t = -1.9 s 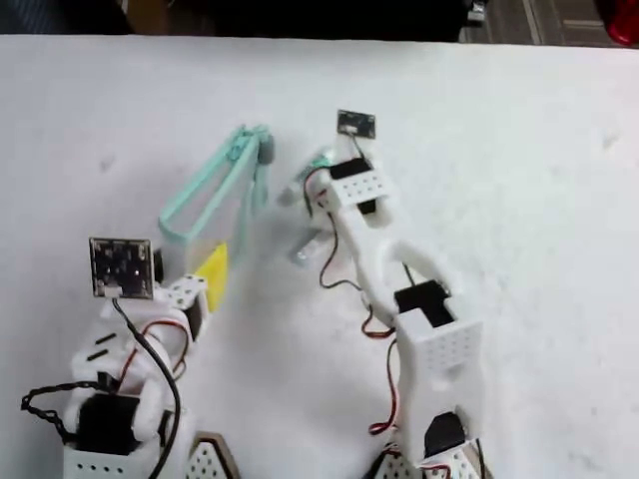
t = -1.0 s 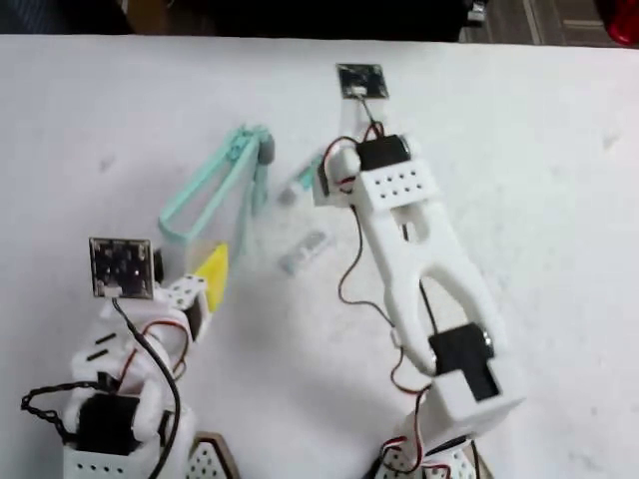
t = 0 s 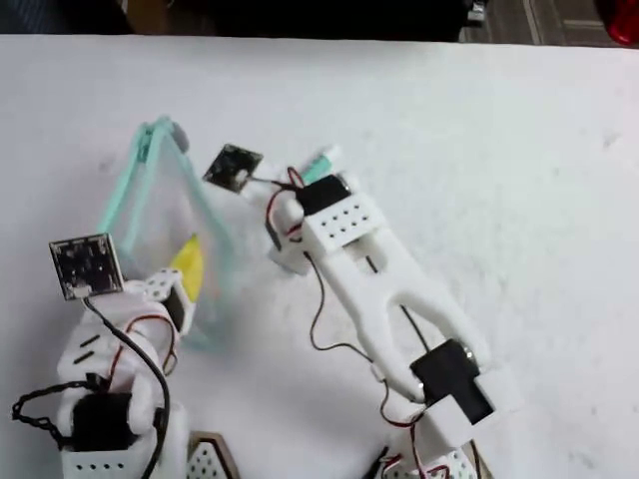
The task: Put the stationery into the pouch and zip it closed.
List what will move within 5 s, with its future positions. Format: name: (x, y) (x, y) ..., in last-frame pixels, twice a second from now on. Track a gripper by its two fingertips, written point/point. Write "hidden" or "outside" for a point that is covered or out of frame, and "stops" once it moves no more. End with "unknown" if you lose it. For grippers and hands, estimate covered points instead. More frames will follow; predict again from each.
small blue and white eraser: (307, 252) (307, 252) hidden hidden hidden hidden (323, 242) (322, 235) stops
right gripper: (298, 260)/(321, 230) (298, 260)/(321, 230) (297, 271)/(309, 236) (310, 268)/(313, 235) (316, 263)/(320, 231) (321, 257)/(327, 227) (324, 253)/(330, 225) (320, 245)/(334, 222) (318, 242)/(332, 224) stops

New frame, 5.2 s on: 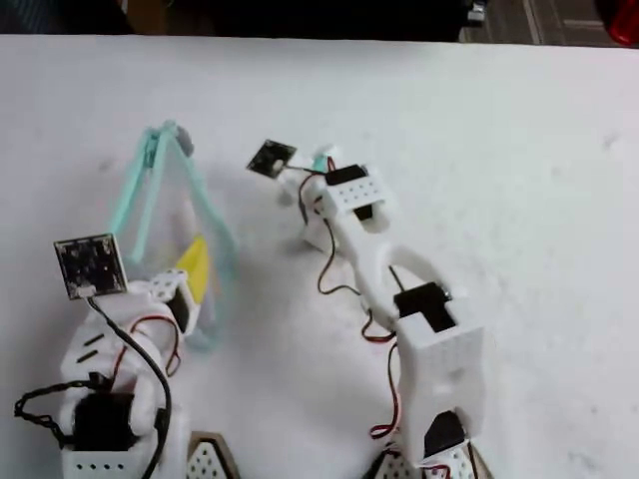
clear pouch with teal zipper: (174, 232) (188, 232) (203, 233) (203, 233) (203, 233) (203, 233) (203, 233) (201, 233) (200, 234) (205, 235) (213, 235)
small blue and white eraser: (321, 234) (337, 224) (352, 215) (352, 215) hidden (321, 167) (250, 142) (217, 149) (185, 156) hidden hidden
left gripper: (124, 252)/(202, 235) (144, 253)/(221, 239) (165, 253)/(241, 244) stops
right gripper: (318, 239)/(332, 228) (330, 227)/(347, 216) (342, 214)/(362, 205) (342, 209)/(363, 199) (339, 186)/(364, 174) (302, 169)/(333, 156) (229, 140)/(262, 123) (197, 148)/(229, 132) (166, 157)/(196, 141) (163, 175)/(195, 154) (179, 200)/(216, 170)

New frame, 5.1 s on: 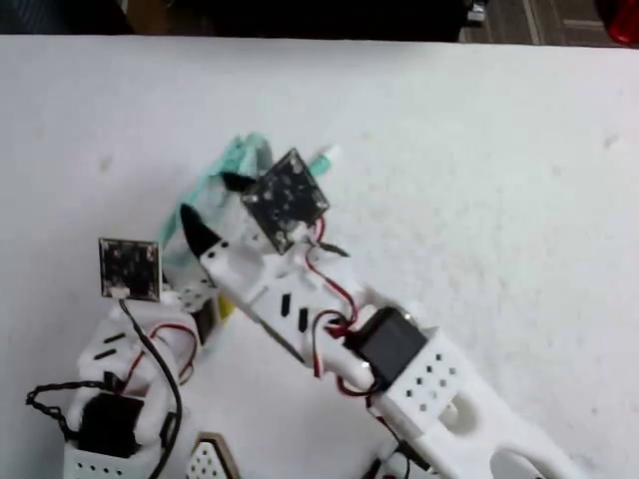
clear pouch with teal zipper: (215, 235) (207, 233) (195, 231) (195, 231) (195, 231) (195, 231) (201, 235) stops
teal and white glue stick: (310, 175) hidden (310, 175) (311, 174) (320, 171) (338, 180) (353, 104) (328, 71) (272, 87) (207, 120) (183, 153)
left gripper: (165, 255)/(245, 249) (164, 253)/(250, 249) (151, 251)/(236, 243) (151, 251)/(236, 243) (151, 251)/(236, 243) (151, 251)/(236, 244) (160, 257)/(245, 252) stops
right gripper: (183, 205)/(221, 174) (278, 118)/(348, 108) (302, 145)/(352, 149) (302, 162)/(340, 168) (315, 162)/(337, 169) (332, 166)/(353, 173) (343, 93)/(372, 96) (305, 57)/(346, 49) (245, 72)/(286, 55) (181, 107)/(216, 87) (154, 143)/(186, 124)

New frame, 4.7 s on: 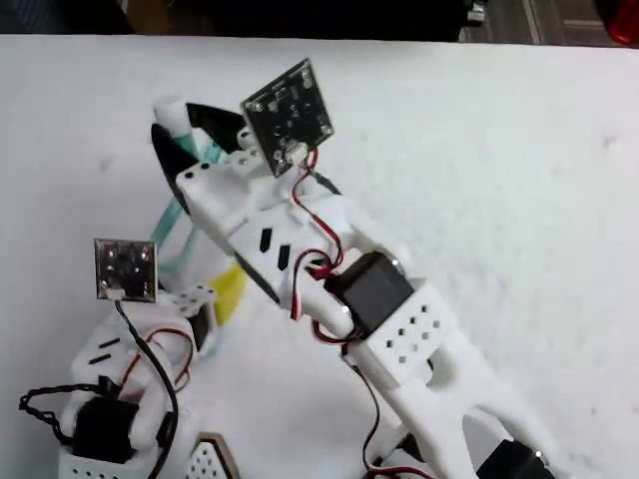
clear pouch with teal zipper: (203, 236) (199, 238) (199, 238) (199, 238) (201, 238) (208, 236) (277, 167) (294, 162) (275, 192) (305, 115) (309, 150)
teal and white glue stick: (181, 135) (184, 165) hidden hidden hidden hidden hidden hidden hidden hidden hidden
left gripper: (160, 258)/(248, 255) (156, 259)/(242, 256) (154, 259)/(241, 256) (153, 259)/(241, 256) (155, 259)/(243, 256) (160, 259)/(245, 256) (170, 255)/(251, 260) (156, 245)/(235, 245) (146, 241)/(221, 234) (120, 245)/(190, 228) (119, 246)/(189, 225)
right gripper: (154, 124)/(187, 104) (155, 156)/(185, 138) (162, 156)/(212, 125) (171, 164)/(232, 127) (187, 181)/(239, 152) (214, 193)/(241, 177) (274, 144)/(290, 135) (296, 150)/(306, 139) (273, 190)/(279, 176) (318, 132)/(324, 116) (330, 172)/(335, 159)

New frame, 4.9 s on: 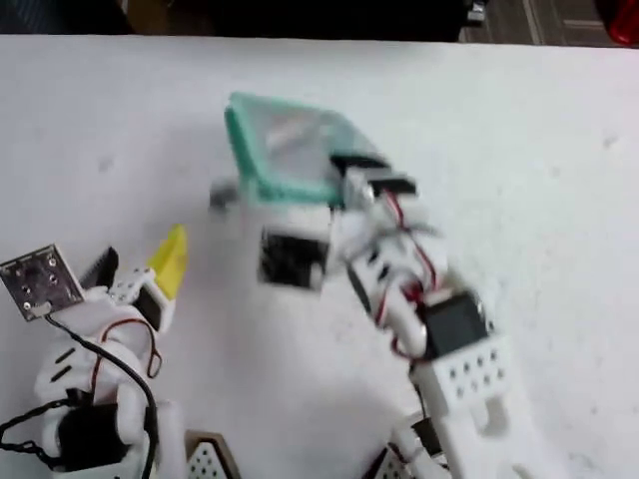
clear pouch with teal zipper: (305, 152) (327, 142) (329, 115) (329, 168) (317, 230) (288, 304) (275, 315) (275, 318) (283, 311) (336, 257) (288, 222)
small blue and white eraser: (324, 132) (349, 77) (366, 53) hidden hidden hidden hidden hidden hidden hidden hidden
teal and white glue stick: hidden (376, 85) (398, 143) hidden hidden hidden hidden hidden hidden hidden hidden
left gripper: (112, 247)/(182, 224) (149, 242)/(220, 231) (147, 223)/(228, 226) (169, 242)/(244, 280) (196, 260)/(258, 328) (231, 272)/(268, 365) (242, 273)/(262, 361) (269, 301)/(250, 363) (275, 306)/(260, 344) (288, 271)/(310, 280) (256, 230)/(279, 232)
right gripper: (326, 170)/(330, 157) (347, 180)/(353, 169) (352, 168)/(361, 158) (361, 206)/(368, 194) (353, 254)/(358, 241) (323, 316)/(326, 302) (313, 325)/(316, 311) (313, 325)/(316, 311) (315, 321)/(316, 307) (345, 266)/(377, 213) (347, 216)/(399, 169)

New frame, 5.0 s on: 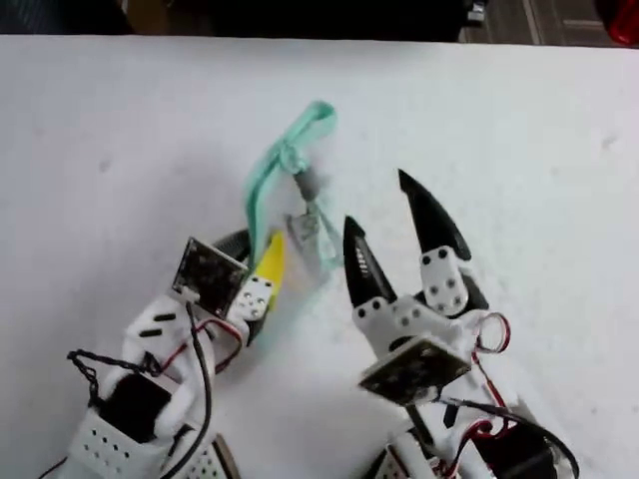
clear pouch with teal zipper: (288, 222) (282, 224) (278, 226) (277, 245) (269, 259) (272, 260) (280, 261) (280, 260) (282, 257) (284, 254) (293, 255)
left gripper: (256, 230)/(279, 232) (249, 242)/(271, 244) (247, 247)/(269, 249) (242, 236)/(278, 250) (231, 236)/(261, 246) (237, 249)/(257, 253) (248, 256)/(268, 262) (249, 258)/(271, 267) (253, 260)/(279, 279) (257, 263)/(287, 292) (257, 262)/(273, 273)
right gripper: (347, 216)/(399, 169) (298, 201)/(340, 156) (272, 192)/(298, 164) (277, 202)/(290, 182) (276, 204)/(286, 186) (284, 205)/(293, 192) (293, 226)/(304, 211) (284, 244)/(299, 222) (277, 224)/(290, 203) (270, 205)/(281, 185) (271, 197)/(283, 180)

